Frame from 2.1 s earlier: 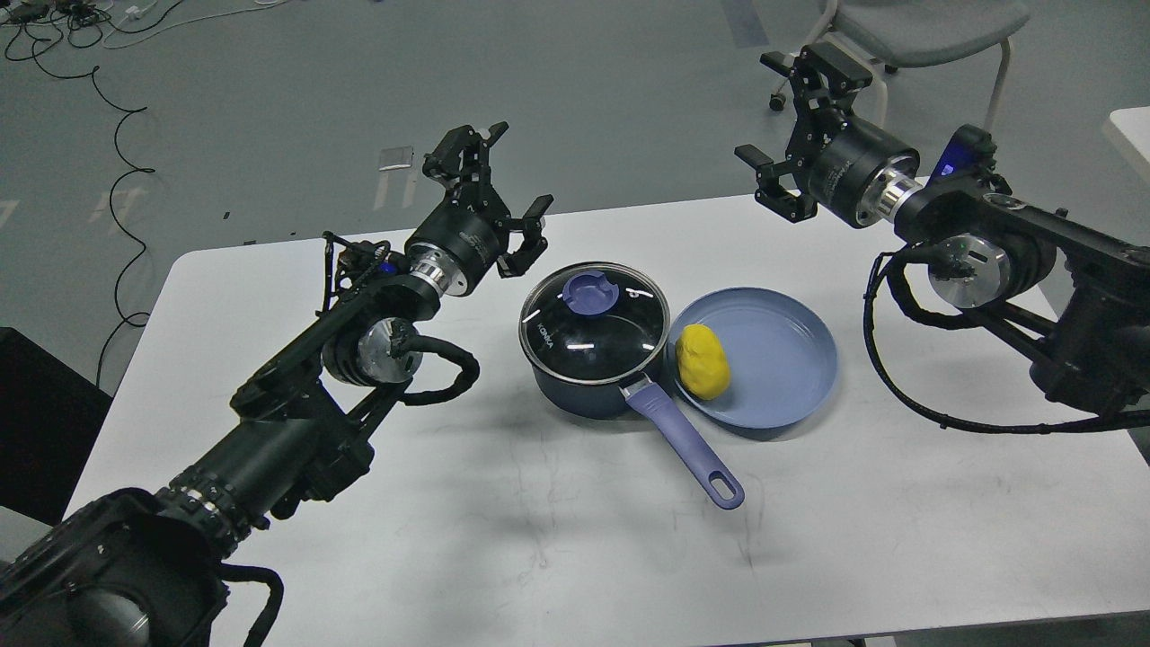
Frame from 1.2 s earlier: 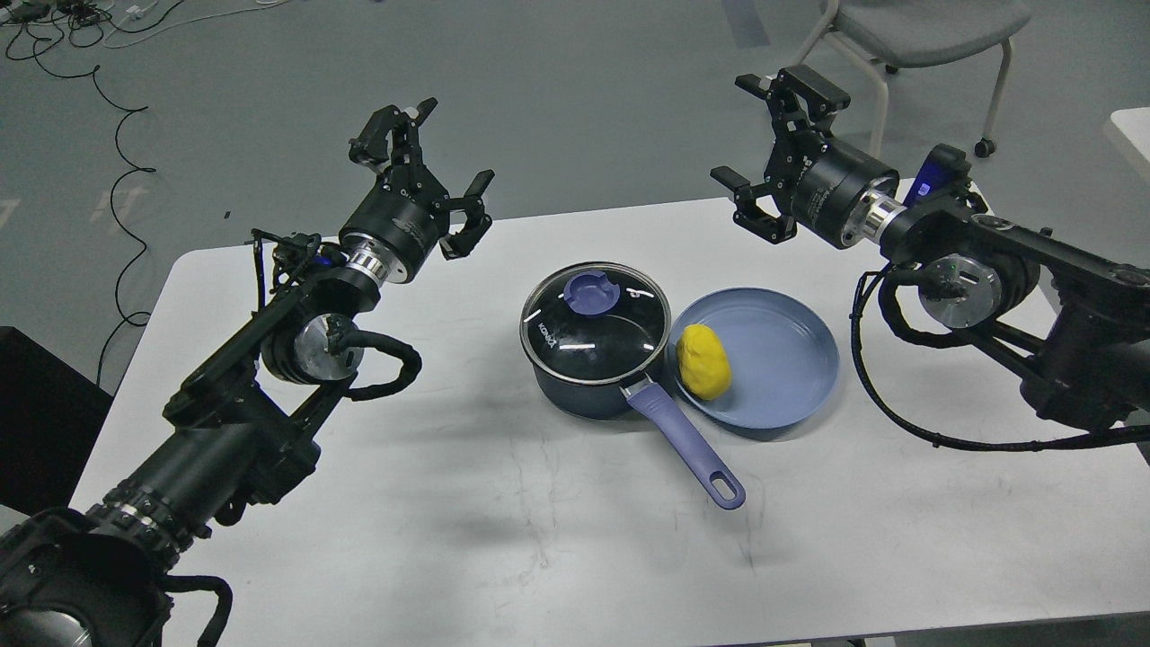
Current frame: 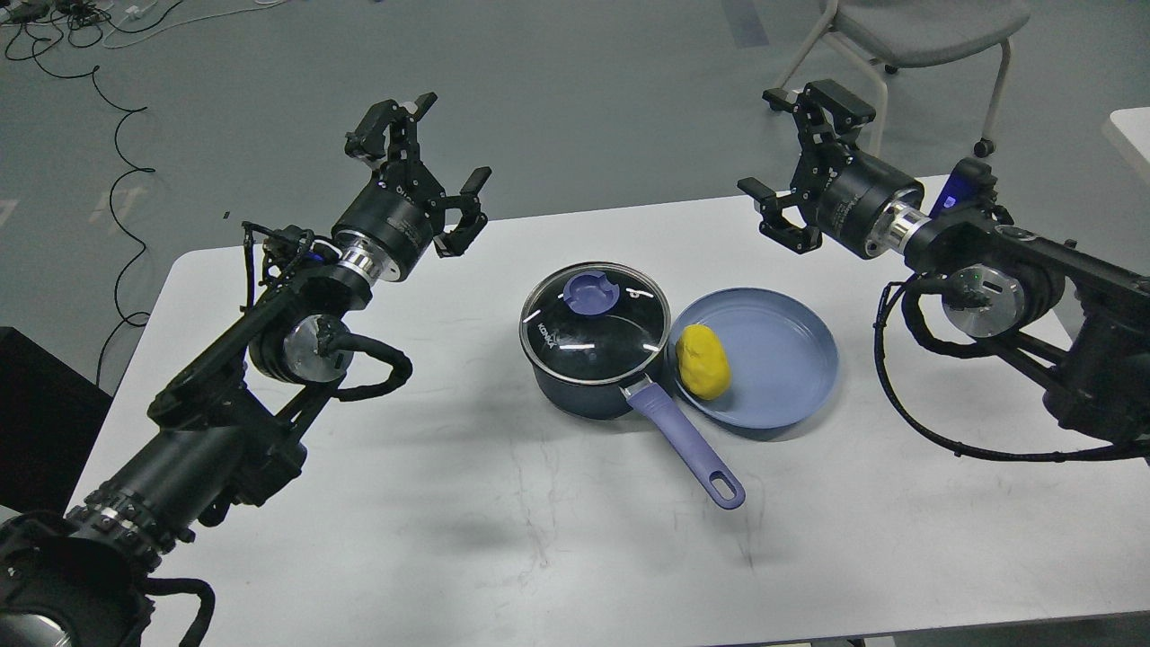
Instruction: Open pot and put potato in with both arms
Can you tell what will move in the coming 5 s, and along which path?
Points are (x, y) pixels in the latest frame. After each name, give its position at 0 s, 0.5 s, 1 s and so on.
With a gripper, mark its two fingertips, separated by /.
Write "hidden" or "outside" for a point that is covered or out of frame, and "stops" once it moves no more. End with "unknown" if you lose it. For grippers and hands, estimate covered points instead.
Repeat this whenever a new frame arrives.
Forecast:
robot's left gripper: (434, 93)/(486, 160) (467, 88)/(461, 140) (608, 240)/(553, 186) (662, 296)/(615, 235) (643, 306)/(596, 252) (637, 325)/(591, 271) (630, 323)/(584, 273) (631, 325)/(585, 277) (628, 314)/(590, 276) (630, 311)/(597, 279) (632, 313)/(605, 286)
robot's right gripper: (770, 94)/(743, 177) (884, 95)/(845, 174) (931, 109)/(888, 186) (940, 122)/(897, 198) (947, 124)/(904, 200) (950, 131)/(908, 206) (952, 139)/(910, 213) (953, 142)/(911, 216) (952, 148)/(911, 222) stops

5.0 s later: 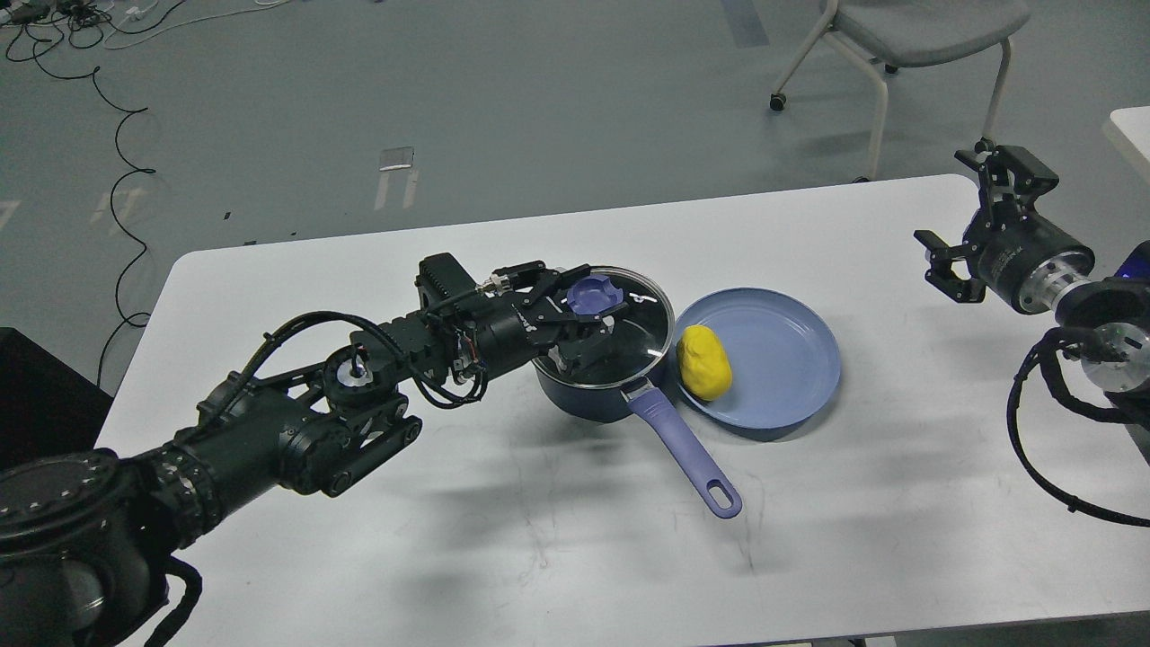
glass pot lid with blue knob: (600, 325) (581, 282) (424, 294) (387, 362) (383, 392) stops
robot's left gripper: (632, 313)/(605, 285) (629, 261)/(602, 232) (447, 262)/(417, 247) (408, 337)/(378, 324) (406, 369)/(371, 355) (399, 356)/(346, 344) (330, 158)/(290, 184) (313, 139)/(282, 174) (302, 144)/(270, 180) (302, 154)/(270, 190) (306, 159)/(274, 193)
robot's right gripper: (956, 155)/(916, 228) (957, 153)/(916, 226) (950, 151)/(909, 224) (951, 148)/(911, 222) (953, 151)/(913, 224) (946, 138)/(907, 213) (740, 269)/(784, 292) (717, 353)/(768, 343) (696, 362)/(745, 346) (691, 378)/(728, 362) (701, 383)/(721, 373)

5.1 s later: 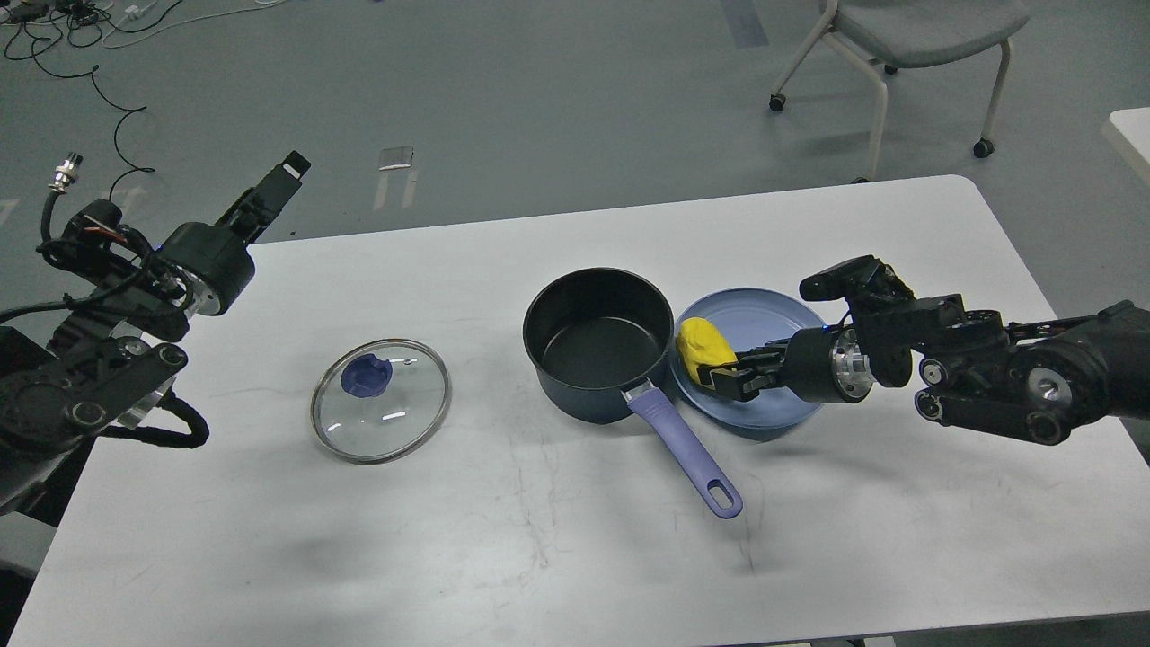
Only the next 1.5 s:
yellow potato: (708, 354) (725, 315) (696, 246) (622, 319)
robot's right gripper: (703, 381)/(721, 372) (732, 351)/(750, 343) (681, 265)/(700, 254) (613, 324)/(662, 293)

